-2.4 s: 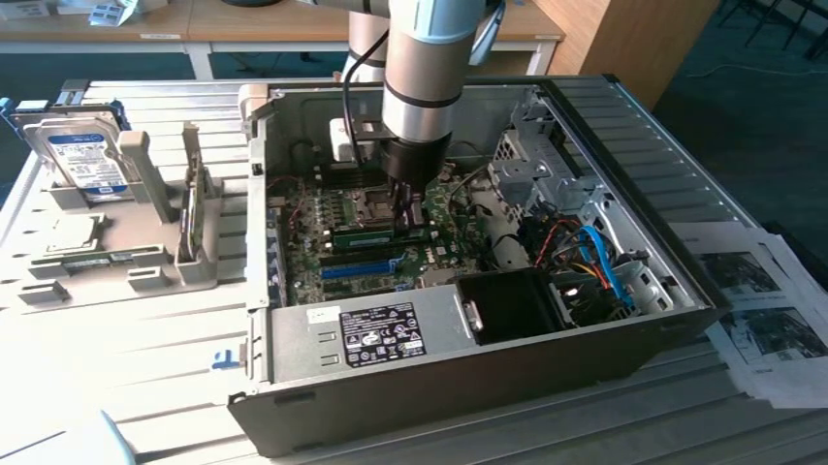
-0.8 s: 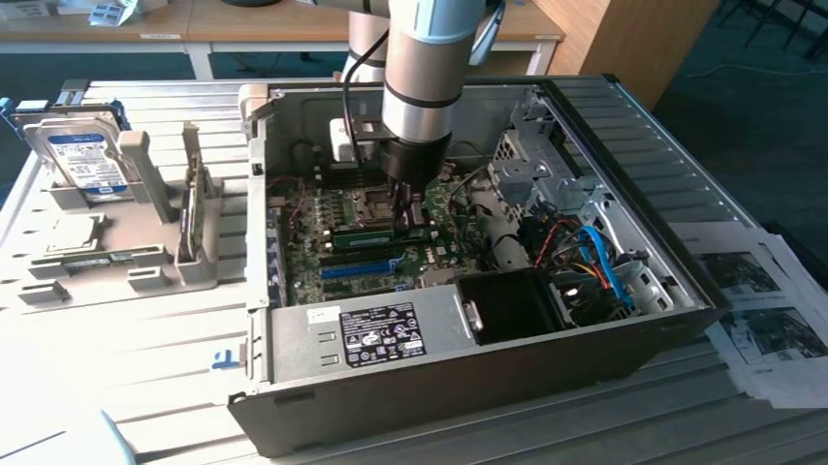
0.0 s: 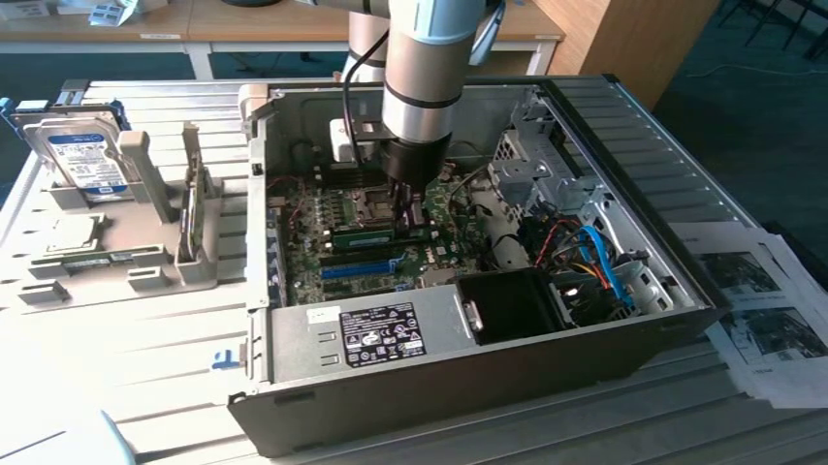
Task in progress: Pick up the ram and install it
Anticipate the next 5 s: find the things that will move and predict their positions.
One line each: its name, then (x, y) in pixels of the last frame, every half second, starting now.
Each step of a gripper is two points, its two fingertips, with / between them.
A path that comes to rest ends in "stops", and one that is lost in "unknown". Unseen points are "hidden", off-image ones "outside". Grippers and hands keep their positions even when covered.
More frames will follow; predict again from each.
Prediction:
black robot gripper: (402, 239)/(401, 227) (402, 238)/(401, 227) (402, 238)/(401, 226) (402, 237)/(401, 225) (402, 232)/(401, 220) (403, 227)/(402, 216) (405, 222)/(404, 211) (406, 216)/(405, 204) (407, 210)/(406, 198) (408, 204)/(407, 192) (409, 198)/(407, 186)

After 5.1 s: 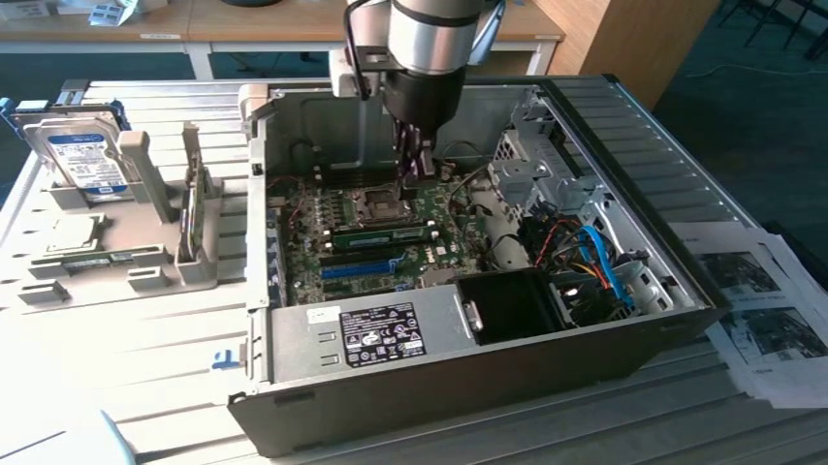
black robot gripper: (409, 196)/(408, 185) (410, 189)/(409, 177) (411, 181)/(410, 169) (413, 174)/(411, 162) (414, 166)/(412, 156) (415, 159)/(413, 149) (415, 155)/(414, 144) stops

